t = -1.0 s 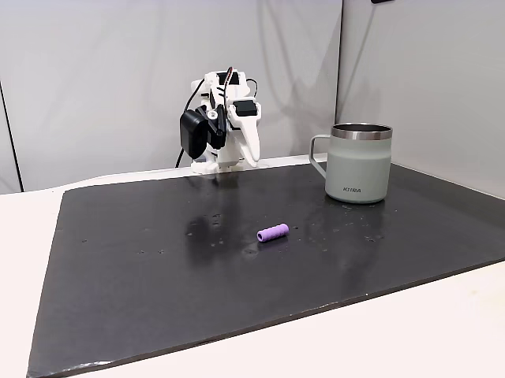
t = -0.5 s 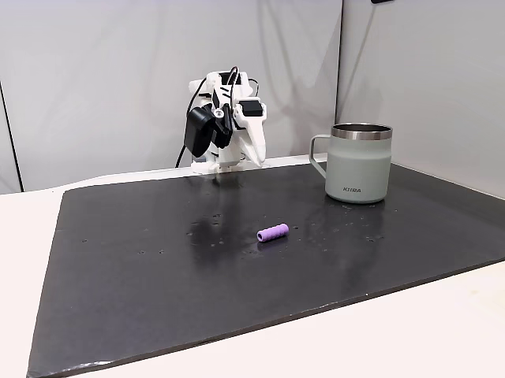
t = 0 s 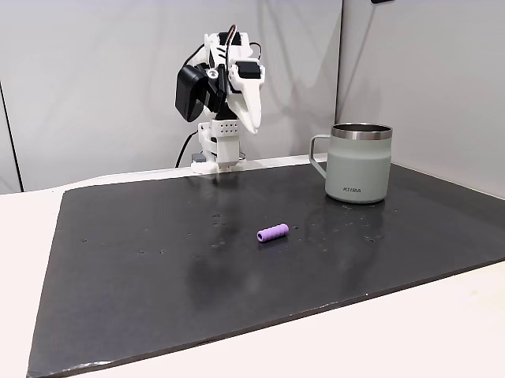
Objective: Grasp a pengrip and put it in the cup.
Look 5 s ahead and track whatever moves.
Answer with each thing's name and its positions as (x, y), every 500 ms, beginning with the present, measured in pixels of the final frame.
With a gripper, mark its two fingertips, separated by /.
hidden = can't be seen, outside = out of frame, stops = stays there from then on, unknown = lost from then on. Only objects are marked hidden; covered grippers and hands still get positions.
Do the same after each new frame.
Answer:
purple pen grip: (273, 233) (273, 233) (273, 233) (273, 233) (273, 233) (272, 233) (268, 230) (270, 173) (299, 95) (333, 84) (351, 110)
white robot gripper: (254, 133)/(257, 128) (240, 142)/(243, 136) (246, 178)/(249, 176) (250, 197)/(260, 201) (254, 211)/(267, 218) (258, 223)/(272, 231) (261, 226)/(270, 233) (264, 171)/(272, 176) (293, 94)/(303, 95) (327, 84)/(339, 83) (344, 110)/(357, 109)

